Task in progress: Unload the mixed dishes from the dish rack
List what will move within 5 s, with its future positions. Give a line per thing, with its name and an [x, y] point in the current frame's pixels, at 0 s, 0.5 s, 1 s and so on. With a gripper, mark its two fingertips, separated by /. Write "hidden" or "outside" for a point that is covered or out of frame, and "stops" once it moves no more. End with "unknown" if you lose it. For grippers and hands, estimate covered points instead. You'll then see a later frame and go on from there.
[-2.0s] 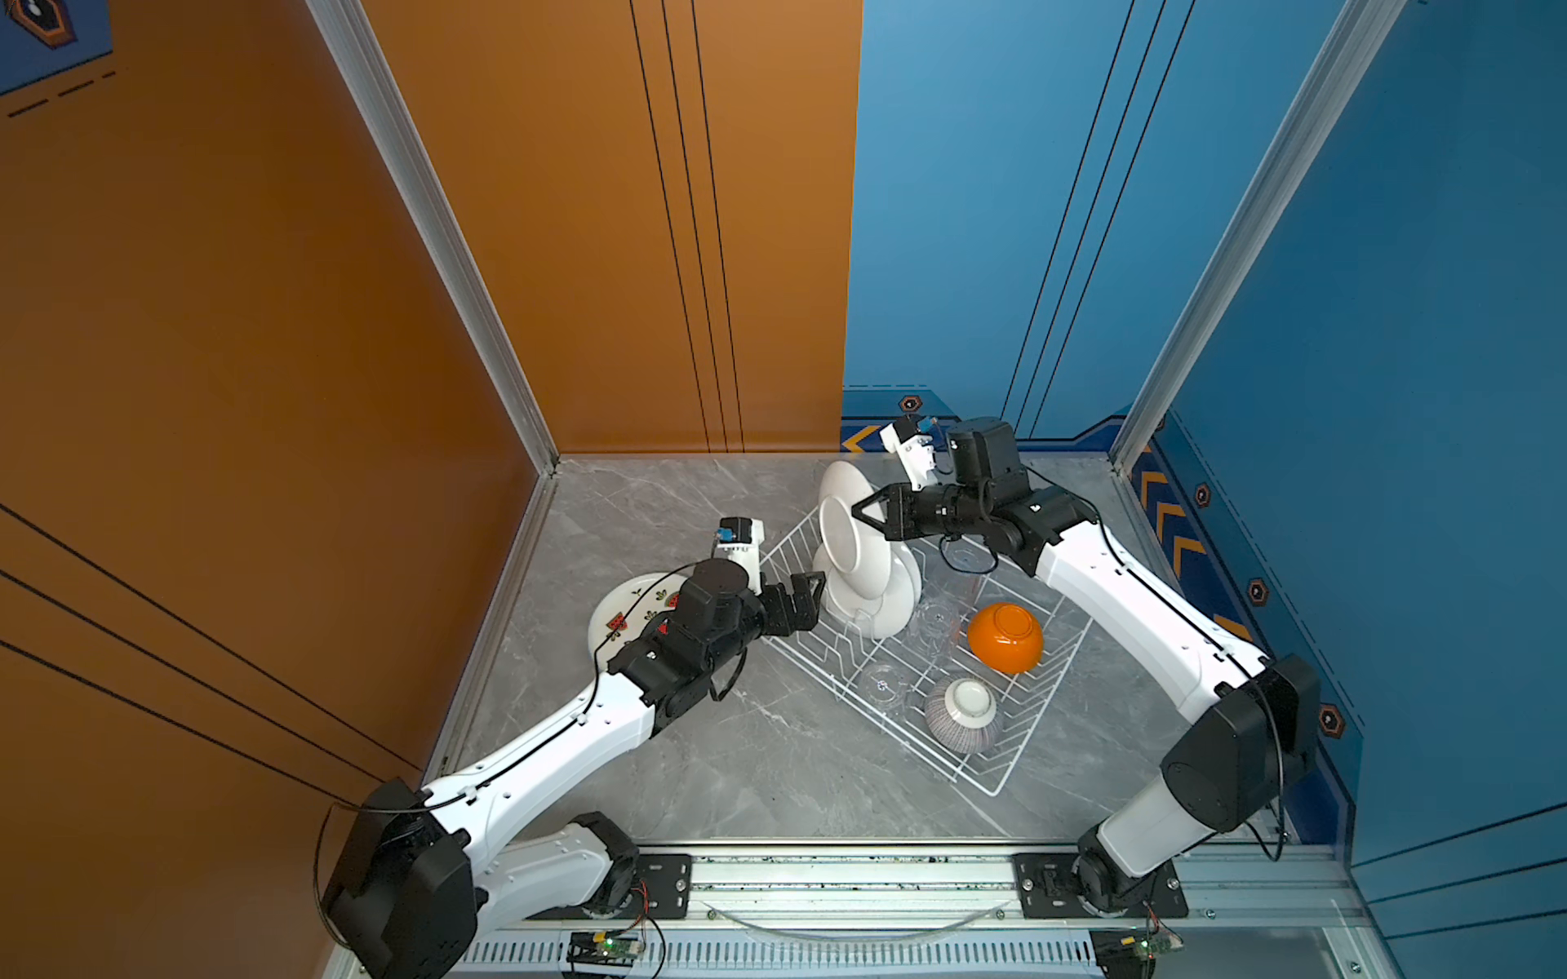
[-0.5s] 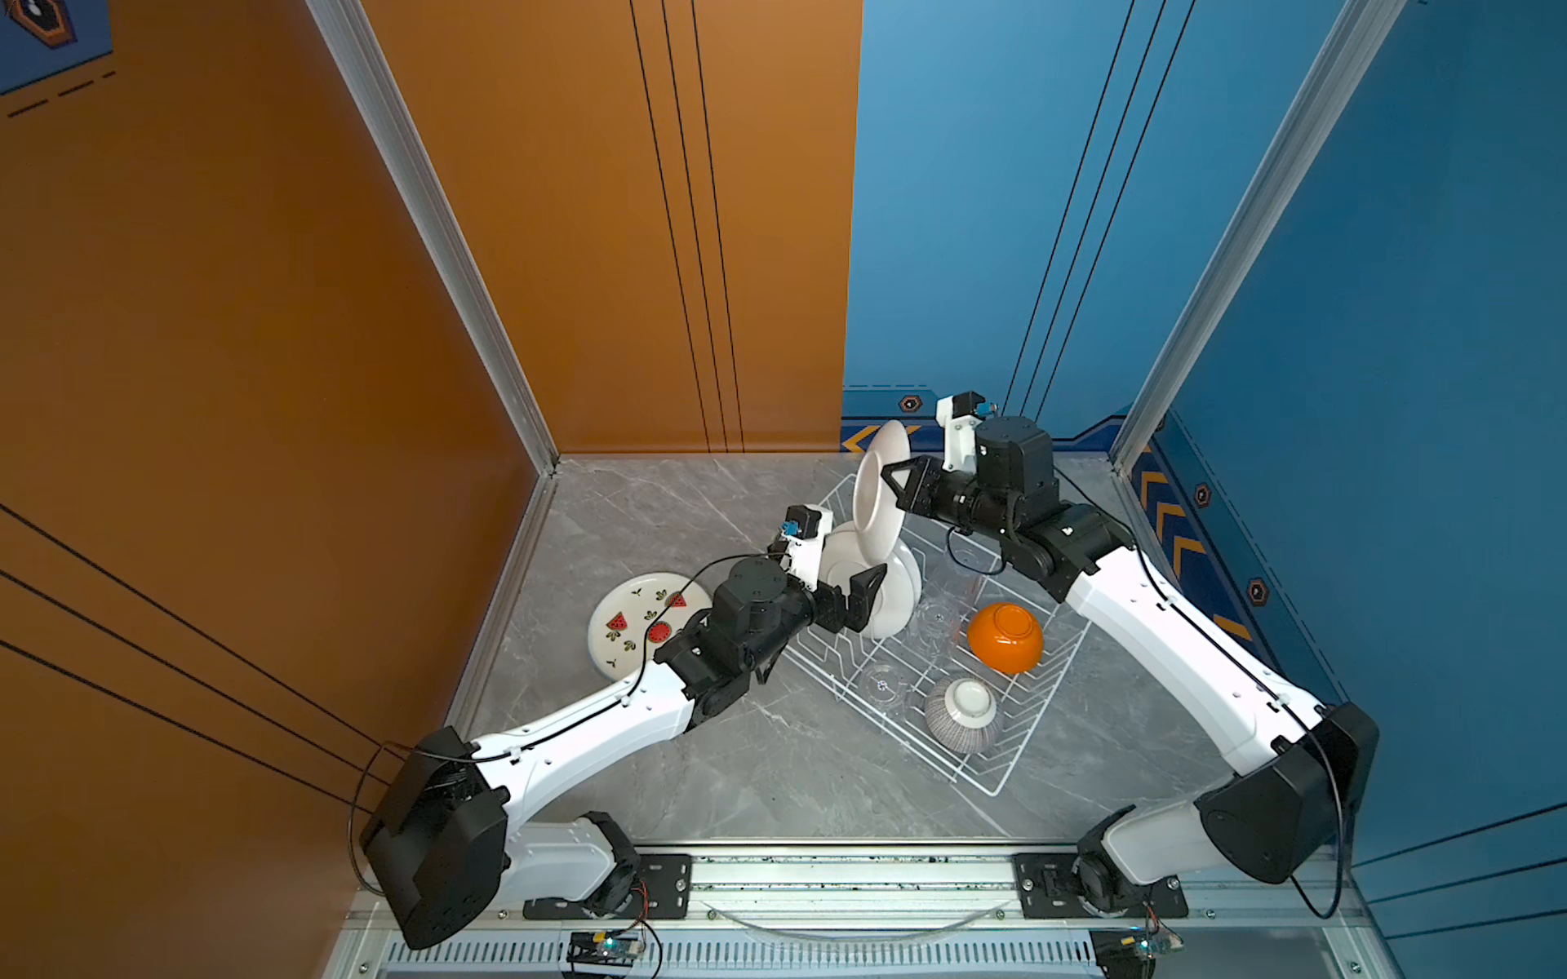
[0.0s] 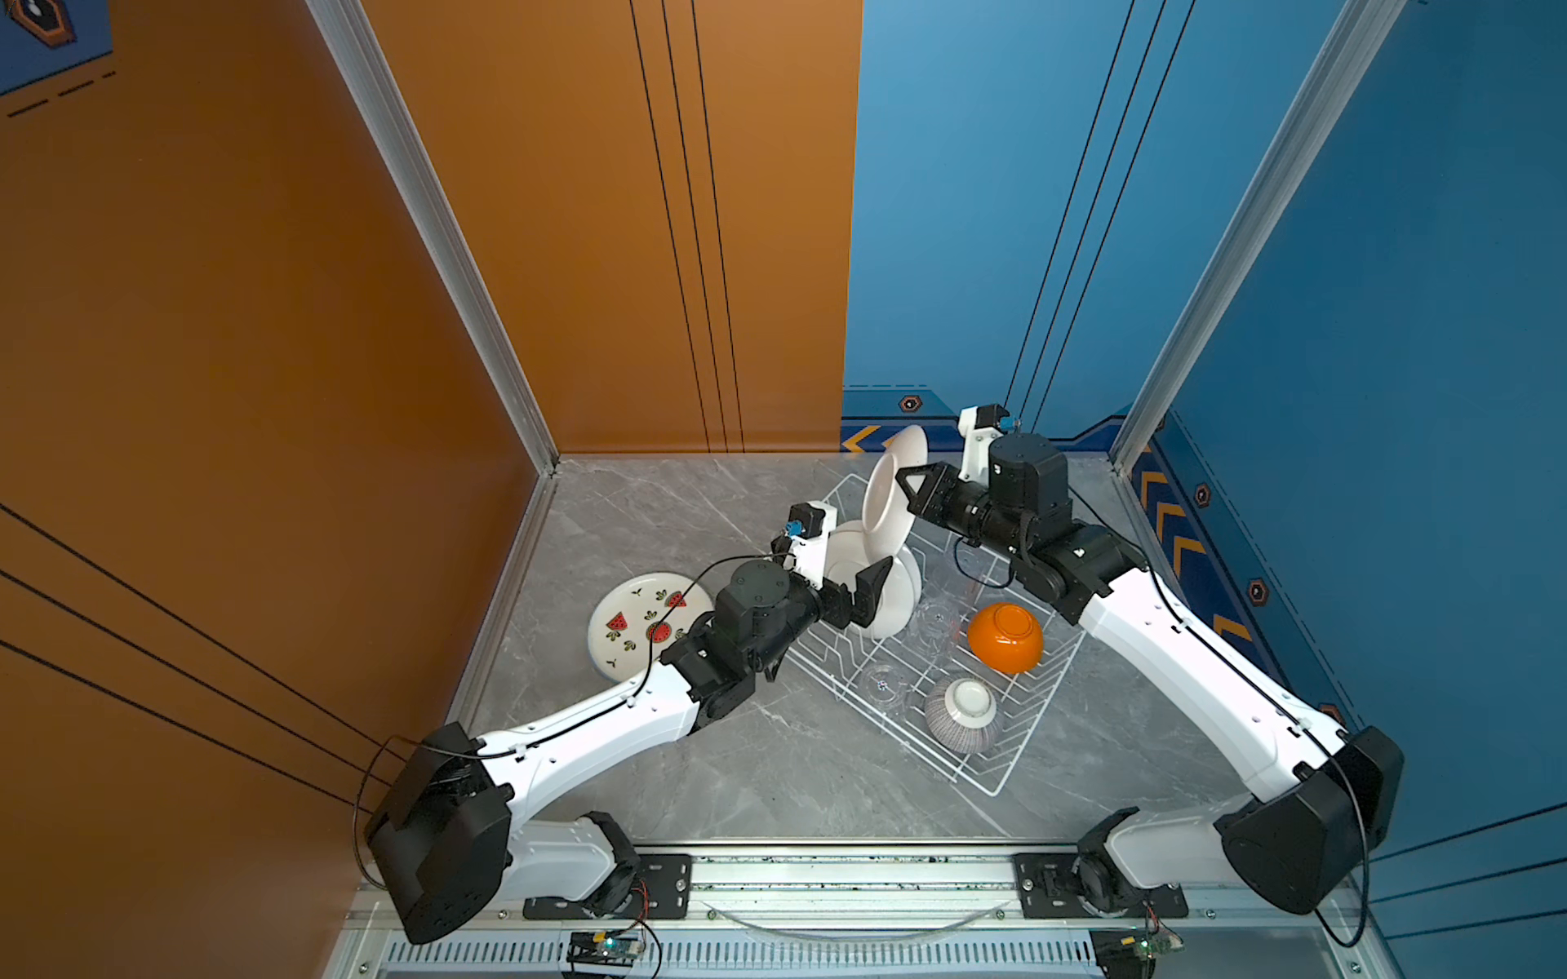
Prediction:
plate with green and red rim: [894, 489] [891, 489] [886, 492] [885, 494] [883, 494] [881, 494] [878, 494] [877, 493] [877, 491] [877, 487] [776, 443]
robot's left gripper: [832, 534]/[891, 561] [848, 533]/[907, 562] [846, 527]/[897, 547] [858, 524]/[890, 538] [858, 528]/[871, 533] [852, 527]/[864, 532] [848, 524]/[857, 527] [845, 516]/[849, 517] [845, 516]/[849, 517] [836, 511]/[840, 512] [741, 477]/[745, 477]
robot's right gripper: [900, 474]/[902, 476] [898, 475]/[901, 476] [892, 478]/[895, 479] [894, 475]/[896, 477] [889, 474]/[891, 477] [887, 476]/[889, 478] [880, 468]/[886, 476] [879, 453]/[889, 468] [883, 448]/[900, 475] [930, 445]/[950, 472] [960, 472]/[989, 494]

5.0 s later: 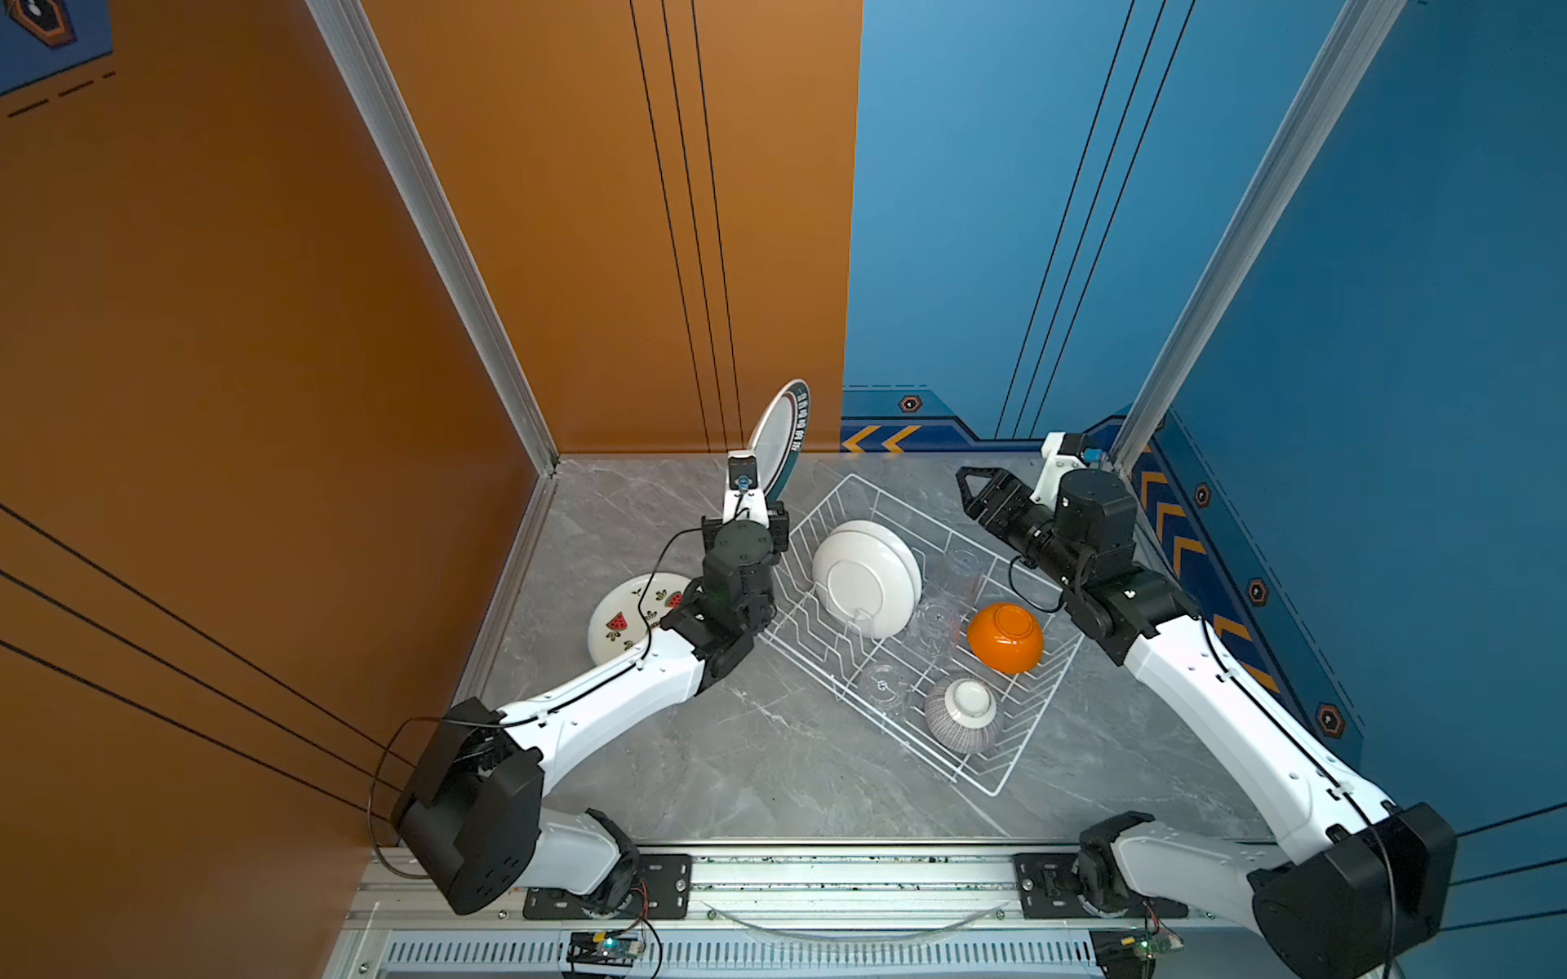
plate with green and red rim: [776, 443] [671, 475] [605, 548] [622, 597] [645, 602] [646, 610] [650, 623] stops
robot's left gripper: [741, 477]/[745, 477] [642, 514]/[646, 513] [583, 592]/[586, 589] [604, 638]/[606, 635] [623, 639]/[625, 636] [626, 649]/[627, 646] [614, 675]/[642, 624] [619, 671]/[660, 626] [641, 644]/[691, 610] [667, 604]/[719, 577] [677, 599]/[729, 574]
robot's right gripper: [960, 472]/[989, 494] [955, 514]/[994, 532] [950, 529]/[991, 542] [947, 536]/[989, 548] [944, 539]/[986, 551] [941, 541]/[983, 553] [939, 542]/[982, 554] [901, 570]/[941, 572] [880, 575]/[909, 572] [866, 591]/[884, 587] [855, 567]/[859, 566]

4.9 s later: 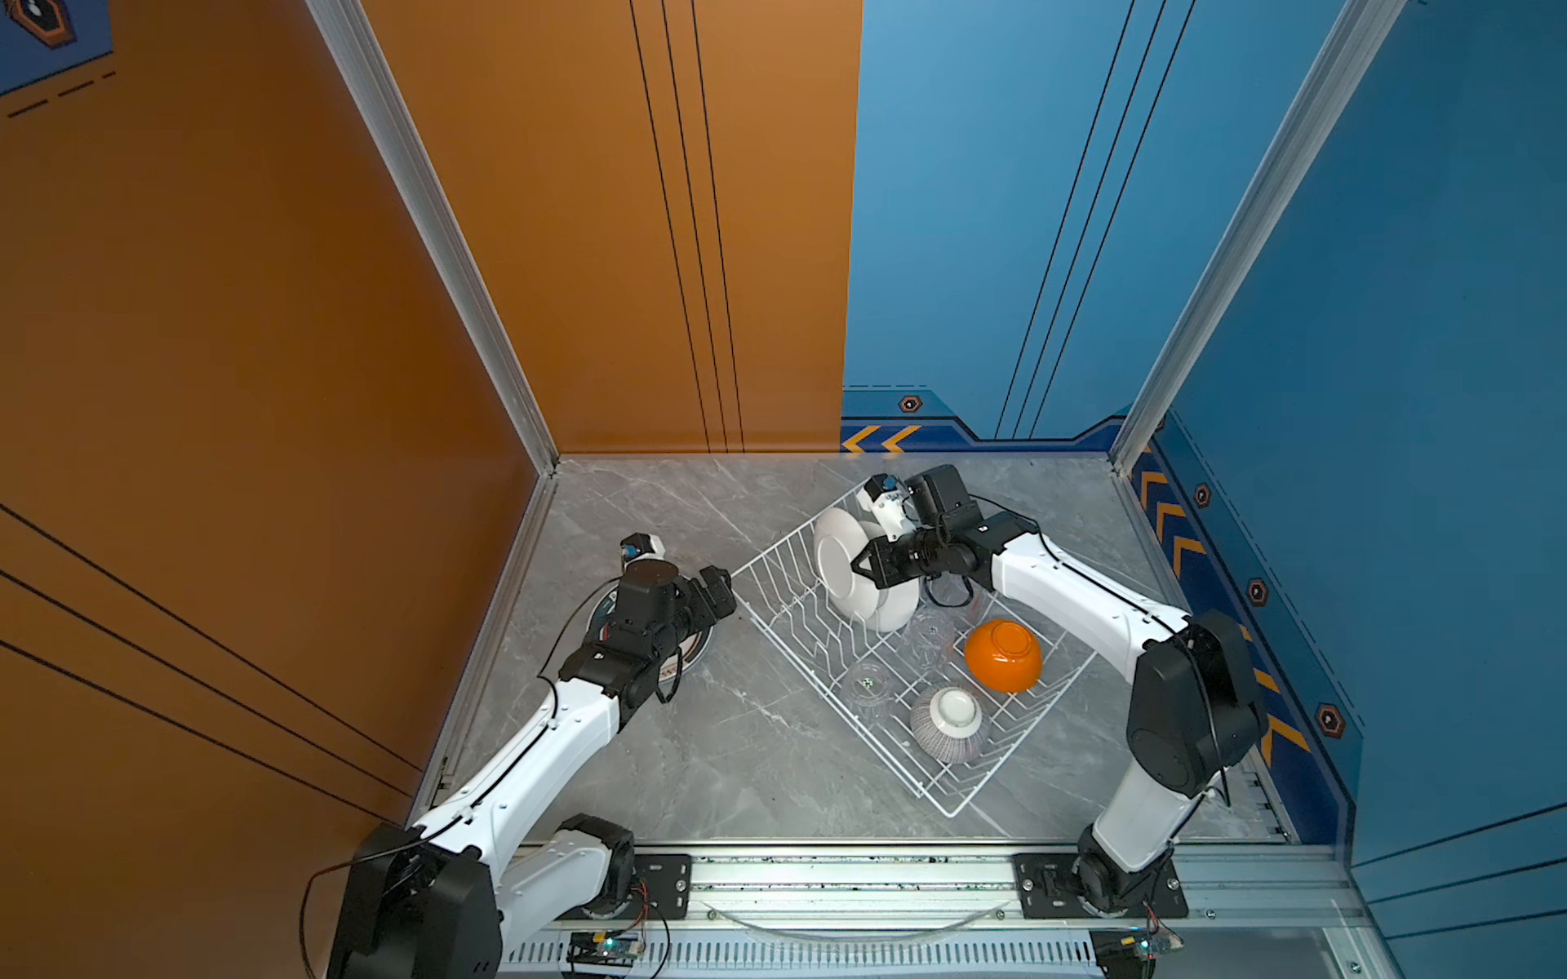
white plate with thin dark rings: [847, 565] [855, 552] [862, 539] [873, 518] [895, 490] [896, 492] [894, 503] [890, 507] [881, 514] [874, 511] [862, 500]
robot's left gripper: [676, 600]/[728, 575] [682, 597]/[733, 573] [700, 575]/[754, 556] [737, 554]/[795, 550] [767, 548]/[827, 566] [826, 539]/[885, 576] [852, 532]/[887, 556] [860, 527]/[886, 545] [859, 528]/[863, 530] [854, 527]/[858, 529] [840, 520]/[844, 522]
robot's right gripper: [855, 566]/[860, 565] [854, 563]/[858, 562] [857, 537]/[861, 536] [873, 516]/[876, 516] [898, 484]/[901, 485] [898, 489]/[900, 491] [896, 503]/[899, 505] [892, 500]/[894, 502] [887, 503]/[890, 506] [885, 504]/[887, 507] [893, 474]/[907, 493]

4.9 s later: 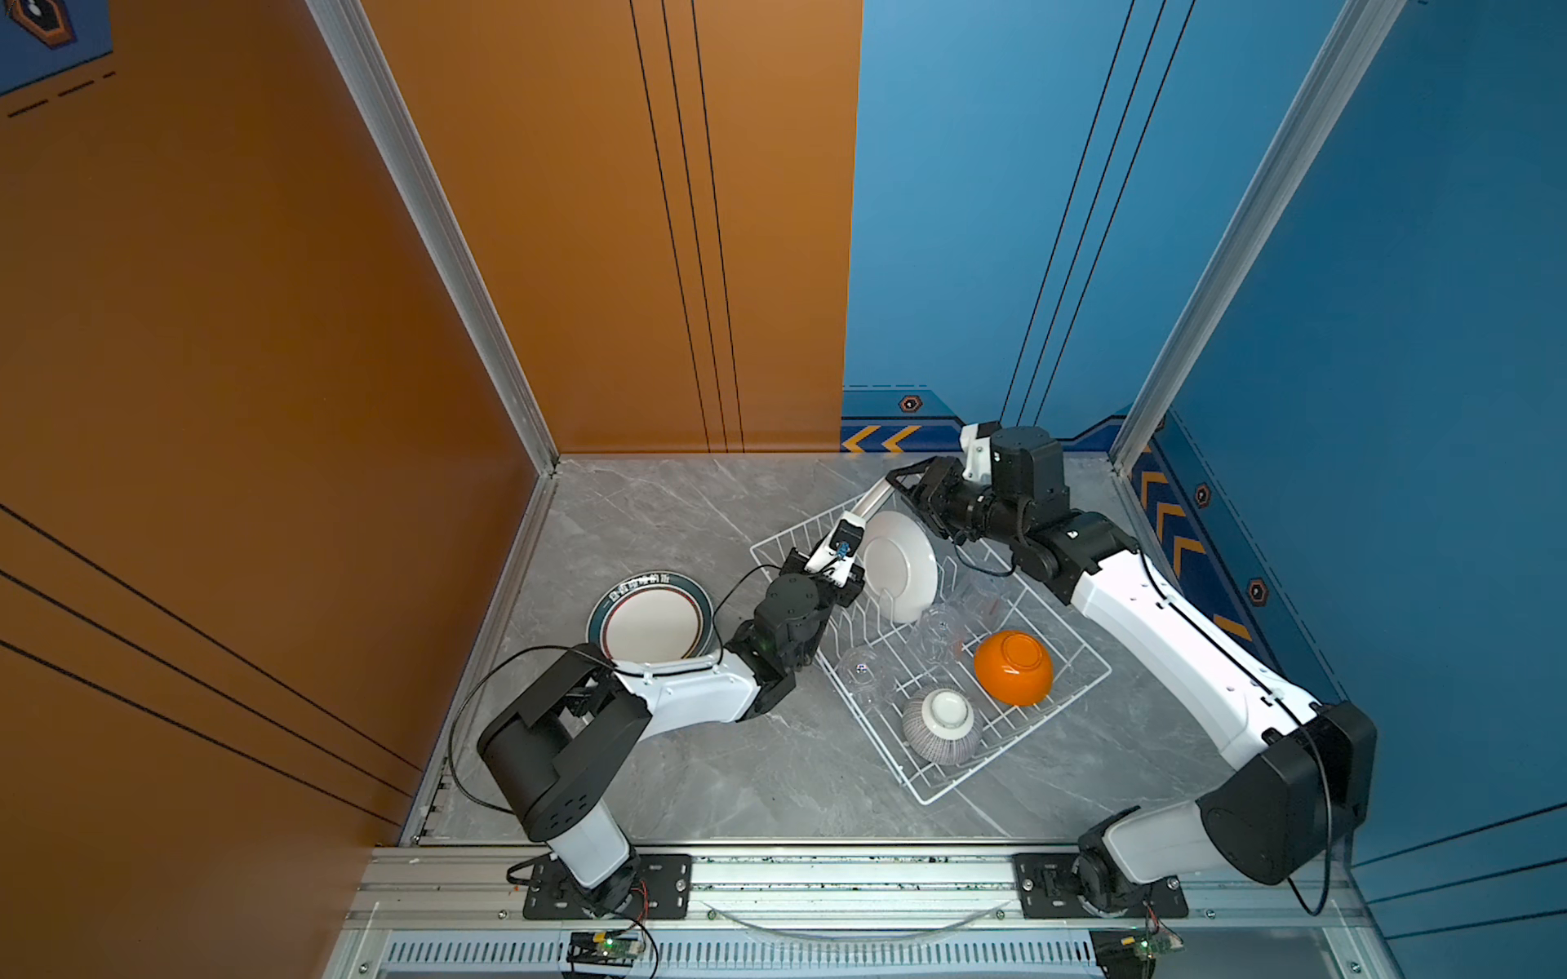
white plate with thin dark rings: [869, 504] [832, 485] [678, 485] [624, 587] [629, 619] [637, 623] [645, 626] stops
grey striped bowl: [940, 724] [940, 724] [940, 724] [940, 724] [940, 724] [940, 724] [940, 724] [932, 723] [926, 722] [916, 721] [908, 718]
robot's left gripper: [841, 521]/[846, 523] [802, 504]/[807, 505] [661, 514]/[666, 513] [610, 616]/[613, 613] [613, 646]/[616, 642] [627, 645]/[629, 641] [616, 663]/[646, 616] [617, 663]/[655, 618] [607, 671]/[653, 628] [612, 656]/[665, 620] [660, 591]/[720, 574]
robot's right gripper: [889, 476]/[902, 495] [910, 482]/[934, 502] [914, 515]/[946, 524] [905, 539]/[932, 542] [899, 544]/[913, 544] [894, 544]/[905, 543] [892, 542]/[902, 542] [885, 540]/[893, 539] [884, 537]/[893, 537] [878, 533]/[885, 532] [883, 512]/[888, 512]

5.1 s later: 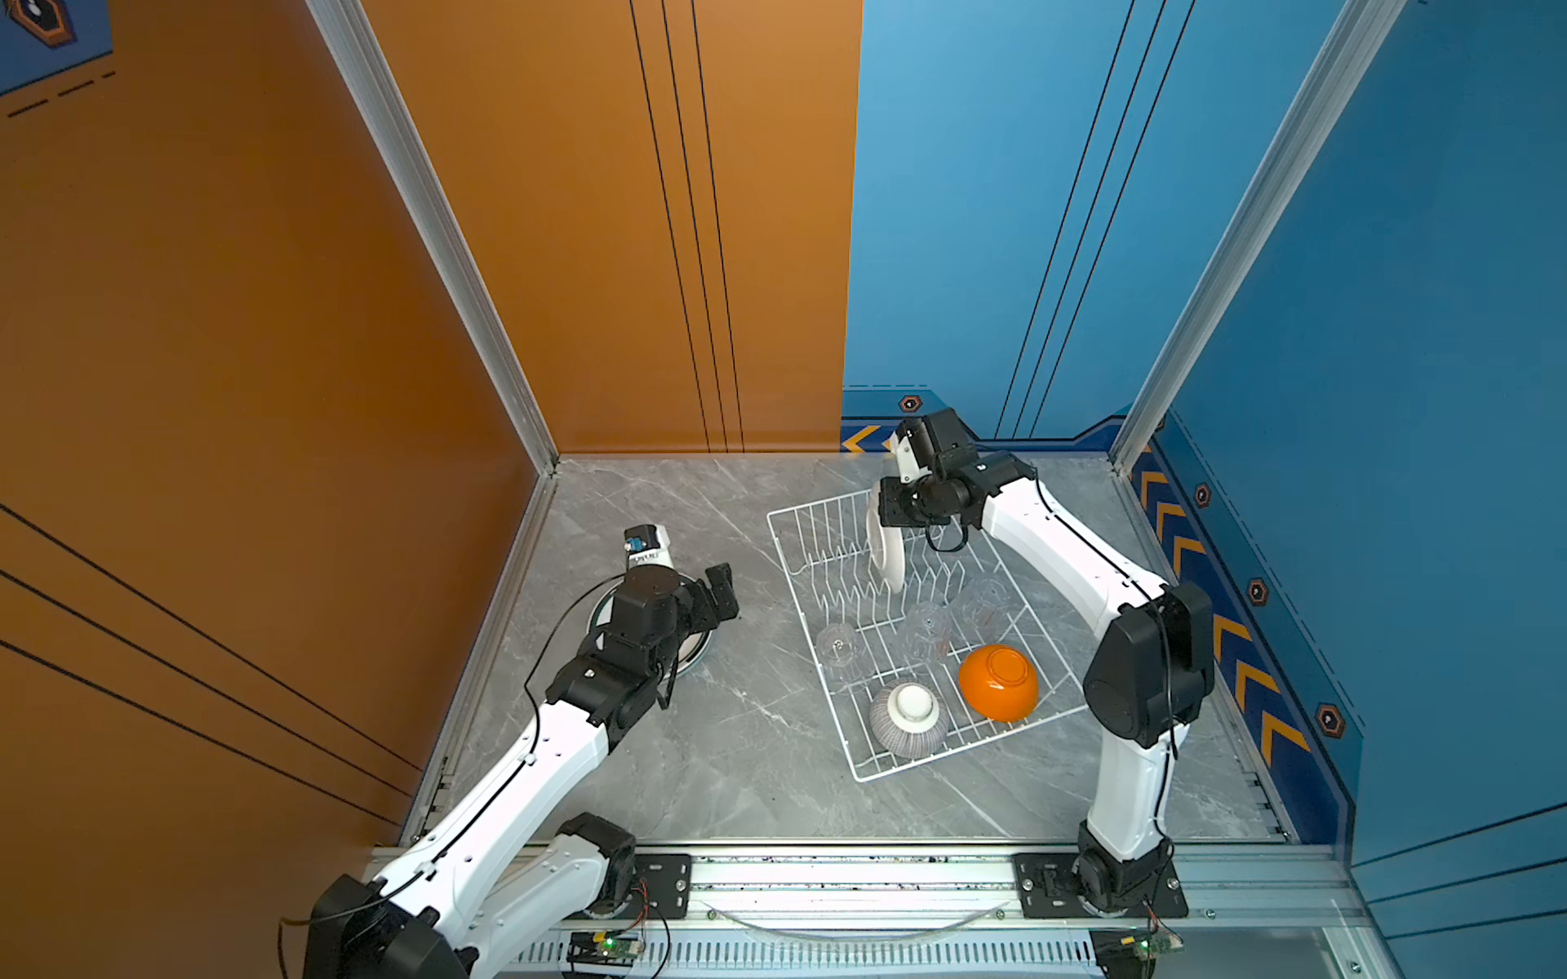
white plate with teal rim: [886, 536] [890, 533] [893, 530] [889, 530] [866, 527] [860, 521] [853, 517] [842, 523] [837, 528] [837, 539] [807, 526]
robot's left gripper: [669, 584]/[729, 569] [725, 544]/[785, 544] [779, 540]/[837, 554] [784, 564]/[842, 585] [825, 572]/[882, 609] [839, 547]/[883, 570] [840, 537]/[862, 548] [831, 541]/[846, 548] [823, 537]/[834, 541] [826, 536]/[829, 537] [794, 520]/[797, 520]
robot's right gripper: [883, 510]/[888, 510] [889, 489]/[892, 490] [890, 500]/[893, 500] [893, 508]/[896, 509] [869, 501]/[871, 502] [871, 492]/[874, 493] [865, 490]/[867, 492] [857, 496]/[859, 498] [850, 488]/[856, 498] [859, 465]/[871, 486] [877, 475]/[891, 498]

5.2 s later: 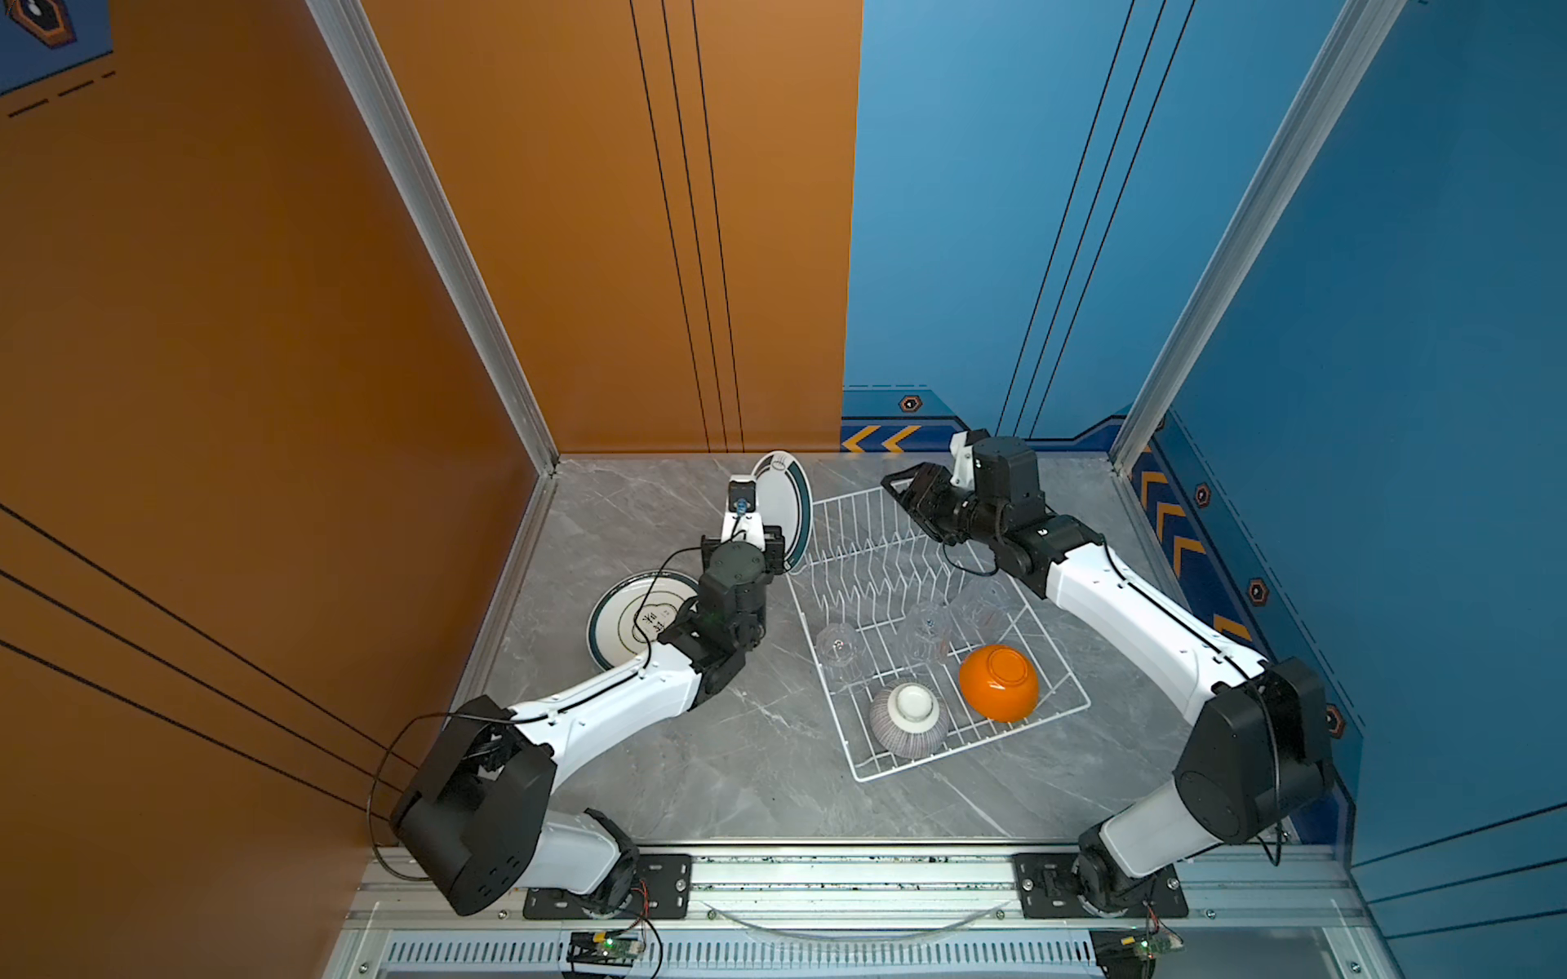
white plate with teal rim: [781, 512] [713, 537] [671, 585] [656, 609] [646, 628] stops
robot's left gripper: [745, 501]/[748, 501] [646, 499]/[649, 498] [618, 590]/[621, 589] [596, 634]/[598, 632] [597, 647]/[599, 645] [593, 662]/[625, 617] [602, 636]/[647, 595] [626, 614]/[677, 577] [640, 615]/[690, 582] [656, 603]/[705, 572] [665, 599]/[712, 568]
robot's right gripper: [884, 481]/[902, 501] [909, 472]/[937, 482] [922, 536]/[955, 538] [907, 561]/[939, 562] [884, 581]/[916, 579] [882, 595]/[916, 591] [853, 634]/[900, 615] [833, 645]/[879, 613] [837, 663]/[878, 630] [830, 673]/[867, 644] [828, 669]/[864, 645]

